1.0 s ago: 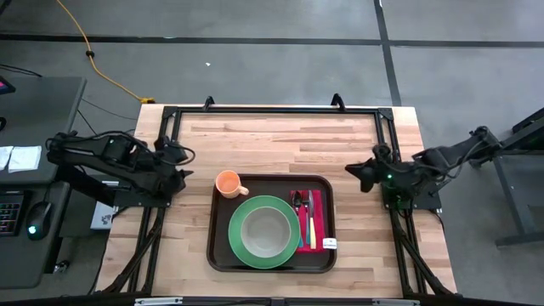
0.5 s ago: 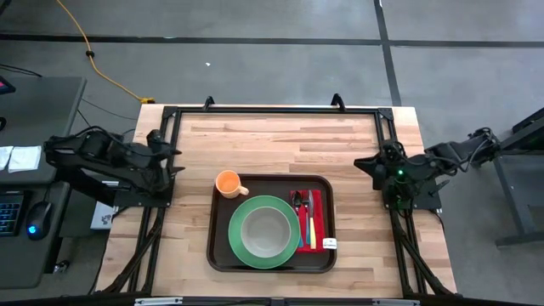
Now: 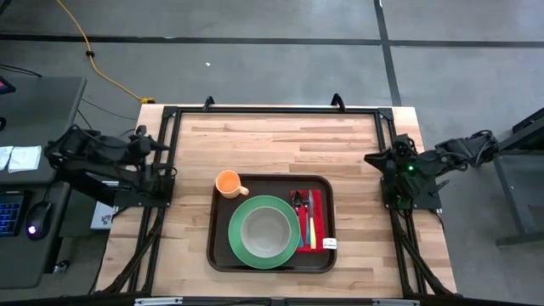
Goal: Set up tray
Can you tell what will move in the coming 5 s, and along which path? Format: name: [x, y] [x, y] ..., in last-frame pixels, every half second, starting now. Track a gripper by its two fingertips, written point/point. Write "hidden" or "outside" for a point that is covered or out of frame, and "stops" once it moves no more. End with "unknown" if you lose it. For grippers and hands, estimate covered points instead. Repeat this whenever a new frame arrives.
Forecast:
robot's left gripper: [173, 148]/[175, 164] [176, 157]/[176, 173] [182, 158]/[181, 175] [194, 169]/[191, 186] [203, 175]/[199, 192] [210, 181]/[205, 198] [214, 182]/[210, 199] stops
robot's right gripper: [364, 159]/[364, 158] [370, 156]/[370, 154] [367, 163]/[367, 161] [358, 171]/[358, 169] [347, 182]/[347, 180] [345, 183]/[345, 181] [345, 182]/[345, 179] [344, 183]/[344, 181] stops

